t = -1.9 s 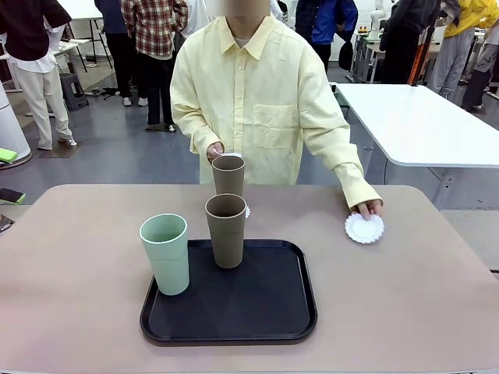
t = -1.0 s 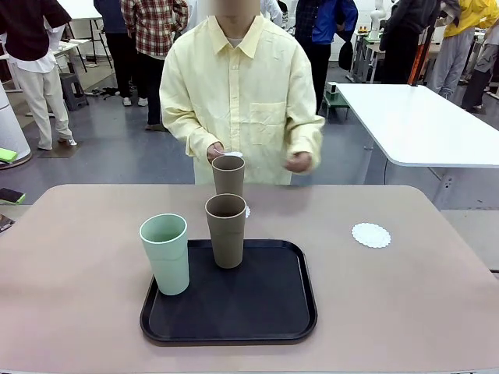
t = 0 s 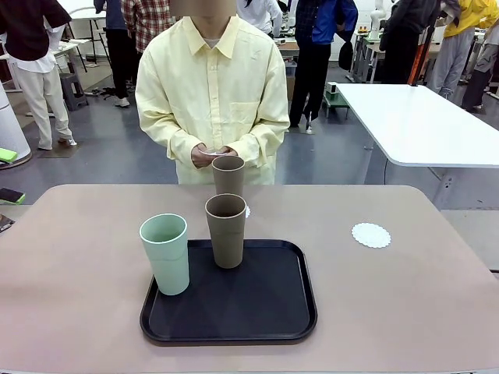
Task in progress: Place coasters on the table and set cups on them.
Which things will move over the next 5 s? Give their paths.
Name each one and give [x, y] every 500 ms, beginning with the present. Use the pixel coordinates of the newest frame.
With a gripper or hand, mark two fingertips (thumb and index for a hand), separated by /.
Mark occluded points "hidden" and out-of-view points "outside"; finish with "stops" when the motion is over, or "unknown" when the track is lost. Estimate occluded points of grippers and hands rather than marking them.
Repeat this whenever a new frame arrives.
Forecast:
white scalloped coaster: [214, 153] [214, 153] [225, 154] [230, 154] stops
hand on the left: [206, 150]/[213, 157] [207, 150]/[214, 158] [218, 151]/[222, 158] [222, 151]/[226, 157] stops
hand on the right: [218, 151]/[213, 158] [218, 152]/[214, 158] [229, 152]/[227, 158] [232, 152]/[231, 158] stops
robot's right gripper: outside [481, 185]/[489, 165] [382, 157]/[375, 160] [323, 183]/[318, 198] [323, 185]/[319, 201] [318, 178]/[319, 200] [290, 183]/[290, 213] [274, 209]/[277, 235] [267, 216]/[271, 238] [266, 212]/[270, 235] [248, 213]/[252, 236]

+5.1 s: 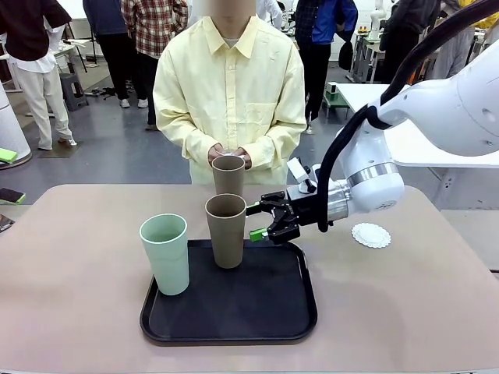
brown cup: [226, 231] [226, 231] [226, 231] [226, 231] [226, 231] [234, 215] [263, 181] [308, 151] [315, 149] [374, 155] [419, 162]
robot's right gripper: [245, 214]/[250, 236] [238, 220]/[243, 243] [232, 222]/[237, 245] [220, 225]/[226, 249] [213, 240]/[213, 242] [216, 227]/[222, 247] [253, 175]/[252, 193] [305, 150]/[301, 165] [299, 151]/[296, 166] [357, 149]/[351, 160] [415, 166]/[410, 177]

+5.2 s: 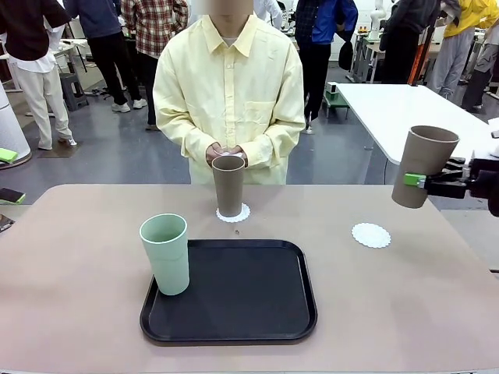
brown cup: [423, 165] [400, 177] [391, 182] [391, 182] [389, 188] [385, 198] [382, 203] [379, 206] [379, 208] stops
robot's right gripper: [408, 166]/[404, 178] [381, 179]/[377, 194] [378, 180]/[374, 195] [378, 180]/[374, 196] [375, 185]/[370, 201] [374, 197]/[370, 212] [369, 203]/[365, 217] [367, 204]/[364, 218] [367, 206]/[364, 220] [368, 207]/[364, 222] [372, 212]/[369, 229]

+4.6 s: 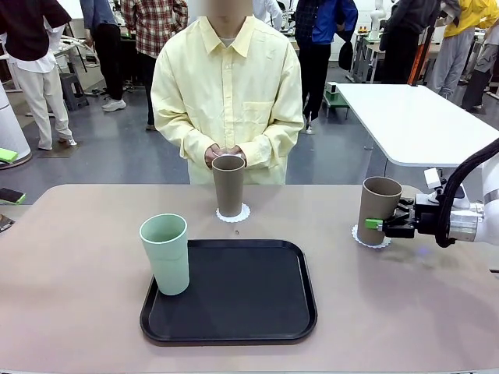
robot's right gripper: [369, 207]/[365, 223] [374, 213]/[372, 230] [386, 222]/[385, 239] [400, 230]/[400, 248] [413, 217]/[419, 242] [429, 202]/[437, 229] [430, 198]/[438, 224] [429, 198]/[437, 225] [429, 198]/[437, 224] [441, 200]/[442, 223] outside/[483, 233]

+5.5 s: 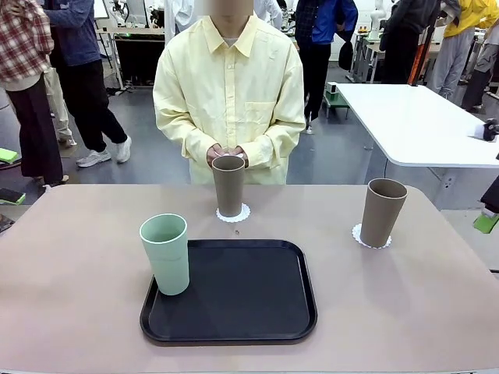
white scalloped coaster: [229, 156] [229, 156] [228, 155] [228, 156] [215, 159] [151, 182] [90, 224] [78, 235] stops
hand on the left: [223, 153]/[225, 159] [223, 153]/[225, 159] [223, 152]/[224, 158] [223, 152]/[224, 159] [211, 156]/[211, 163] [150, 178]/[145, 184] [91, 223]/[80, 214] [96, 212]/[81, 209] [206, 175]/[204, 183] [228, 171]/[231, 180] [226, 172]/[229, 182]
hand on the right: [231, 152]/[230, 159] [230, 152]/[230, 159] [229, 151]/[229, 158] [229, 152]/[229, 159] [228, 151]/[228, 158] [226, 149]/[226, 156] [227, 149]/[224, 155] [223, 149]/[220, 154] [220, 162]/[217, 171] [218, 169]/[214, 179] [217, 172]/[212, 181]
robot's left gripper: [15, 161]/[23, 198] [15, 161]/[23, 198] [15, 161]/[23, 198] [15, 161]/[23, 198] [15, 161]/[23, 198] [15, 161]/[23, 198] [15, 161]/[23, 198] [15, 161]/[23, 198] [15, 161]/[23, 198] [15, 161]/[23, 198] [32, 187]/[38, 201]
robot's right gripper: outside/[481, 230] outside outside outside stops

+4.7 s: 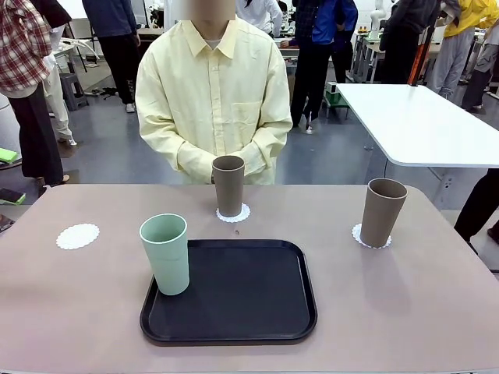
hand on the left: [226, 172]/[229, 182] [226, 172]/[229, 182] [232, 174]/[234, 184] [236, 173]/[239, 182] stops
hand on the right: [218, 171]/[213, 181] [217, 172]/[211, 182] [227, 174]/[222, 183] [232, 174]/[226, 182] stops
robot's left gripper: [16, 163]/[24, 198] [43, 200]/[49, 199] [69, 216]/[76, 193] [68, 215]/[75, 192] [87, 216]/[96, 187] [98, 241]/[114, 210] [113, 251]/[127, 223] [121, 257]/[134, 229] [120, 258]/[133, 229] [127, 267]/[142, 240] [135, 271]/[150, 242]

